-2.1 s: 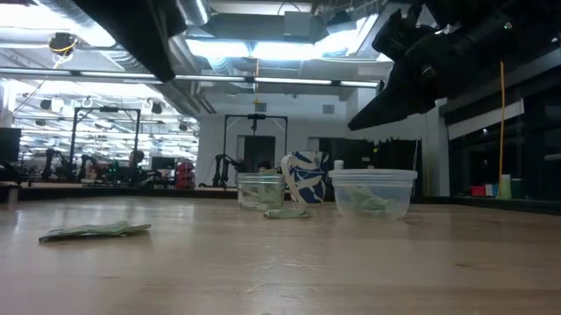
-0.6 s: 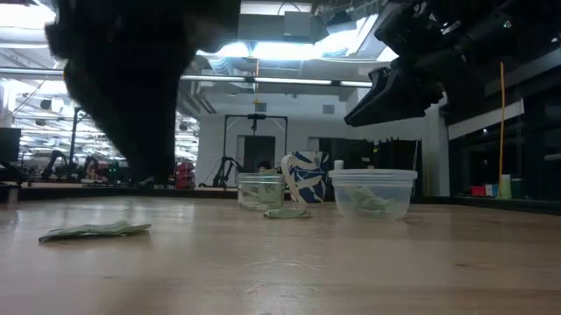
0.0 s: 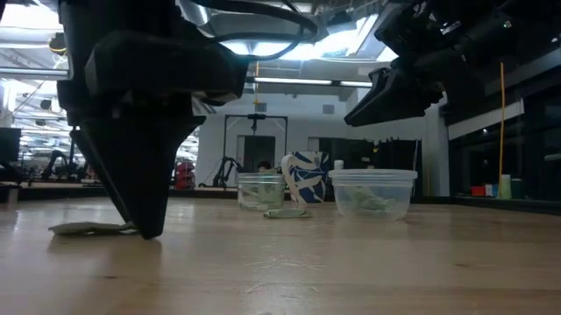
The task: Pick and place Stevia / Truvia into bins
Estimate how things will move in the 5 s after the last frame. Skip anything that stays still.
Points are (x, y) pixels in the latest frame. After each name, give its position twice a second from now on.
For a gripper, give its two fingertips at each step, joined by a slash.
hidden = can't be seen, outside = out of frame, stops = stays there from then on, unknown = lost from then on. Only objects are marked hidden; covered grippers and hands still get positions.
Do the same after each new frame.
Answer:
green sweetener packet: (99, 228) (87, 218) (74, 207) (68, 187) (89, 128) (130, 122) (177, 132) (214, 104) (236, 104) (258, 106) (271, 150)
robot's left gripper: (138, 218)/(152, 228) (136, 227)/(142, 235) (118, 235)/(118, 237) (112, 186)/(111, 186) (129, 119)/(129, 119) (155, 118)/(155, 118) (200, 124)/(200, 124) (233, 101)/(233, 101) (250, 71)/(250, 71) (268, 90)/(268, 90) (284, 133)/(284, 133)

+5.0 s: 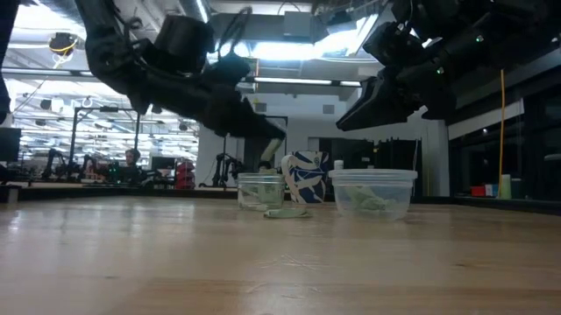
green sweetener packet: (271, 150) (266, 174) (262, 186) (265, 188) (258, 191) stops
robot's left gripper: (284, 133)/(284, 133) (279, 164)/(279, 164) (275, 171)/(275, 171) (278, 174)/(278, 174) (268, 182)/(268, 182) (269, 181)/(269, 182) (273, 162)/(273, 163) (257, 97)/(256, 95) (210, 55)/(210, 54) (206, 68)/(206, 68) (198, 78)/(198, 78)
robot's right gripper: (340, 129)/(336, 127) (340, 129)/(337, 127) (340, 129)/(336, 127) (339, 128)/(336, 127) (340, 129)/(336, 127) (340, 129)/(336, 127) (340, 129)/(336, 127) (340, 129)/(337, 128) (342, 126)/(339, 125) (346, 104)/(342, 105) (345, 67)/(344, 68)

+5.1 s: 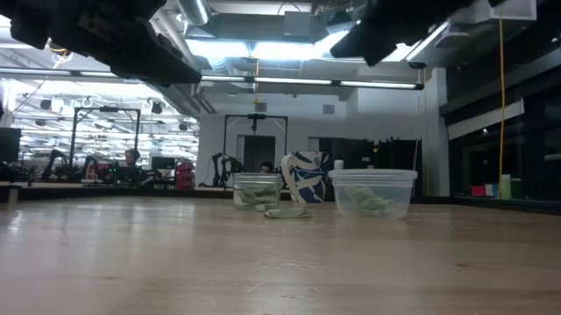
green sweetener packet: (287, 214) (287, 214) (287, 214) (287, 214) (287, 214) (285, 214) (266, 212) stops
robot's left gripper: (199, 79)/(199, 79) (198, 86)/(198, 86) (196, 90)/(195, 90) stops
robot's right gripper: (334, 56)/(334, 56) (306, 87)/(306, 88) (297, 124)/(294, 125) (302, 151)/(298, 150) (302, 189)/(298, 184) (310, 224)/(306, 217) (311, 223)/(308, 220) (311, 222)/(310, 221) (286, 200)/(288, 202) (271, 210)/(279, 209) (273, 222)/(280, 219)

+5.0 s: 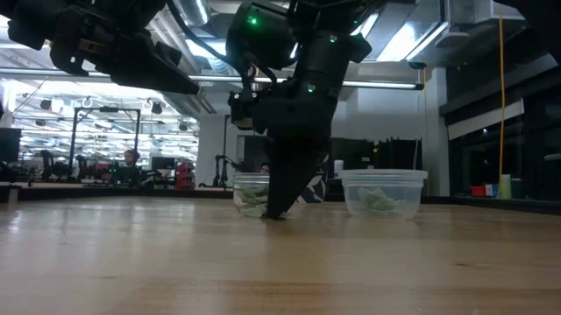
green sweetener packet: (264, 212) (266, 211) (281, 209) (276, 155) (267, 127) (282, 113) (334, 88) (366, 86) (385, 99) (382, 136) (381, 156)
robot's left gripper: (197, 91)/(196, 91) (198, 92)/(198, 92) (198, 92)/(198, 92) (202, 92)/(202, 92) (204, 89)/(204, 89) (204, 87)/(204, 87) (204, 87)/(204, 87) (205, 84)/(205, 84) stops
robot's right gripper: (273, 222)/(280, 219) (281, 222)/(284, 220) (290, 222)/(290, 222) (291, 159)/(291, 159) (272, 135)/(272, 135) (287, 123)/(287, 123) (347, 95)/(347, 95) (390, 94)/(390, 94) (397, 93)/(397, 93) (395, 140)/(395, 140) (385, 168)/(385, 168)

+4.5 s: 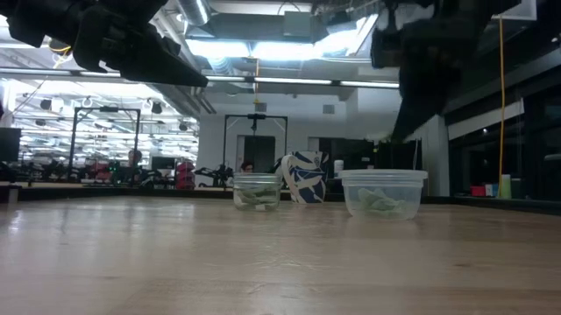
green sweetener packet: (382, 136) (381, 156) (381, 177) (383, 192) stops
robot's left gripper: (206, 83)/(206, 83) (206, 83)/(206, 83) (206, 83)/(206, 83) (208, 85)/(208, 85) (207, 87)/(207, 87) (210, 92)/(210, 92) (203, 85)/(203, 85) (179, 81)/(179, 81) (163, 73)/(163, 73) (158, 87)/(158, 87) (156, 89)/(156, 89)
robot's right gripper: (395, 140)/(395, 140) (385, 168)/(385, 168) (383, 180)/(383, 181) (385, 182)/(385, 182) (383, 129)/(381, 130) (381, 111)/(381, 112) (373, 123)/(372, 123) (367, 118)/(367, 118) (361, 108)/(361, 108) (360, 107)/(360, 107) (358, 102)/(358, 102)

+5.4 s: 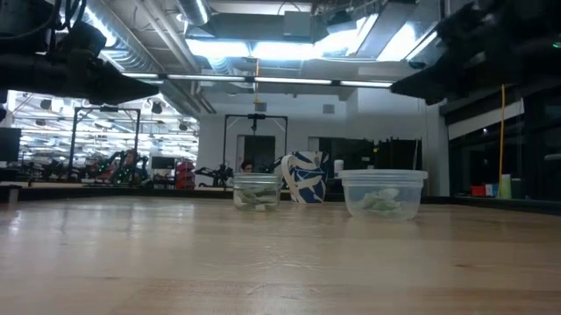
robot's right gripper: (388, 90)/(388, 90) (423, 82)/(423, 82) (435, 79)/(434, 79) (433, 81)/(433, 81) (433, 82)/(433, 82) (438, 76)/(438, 76) (465, 67)/(465, 67) stops

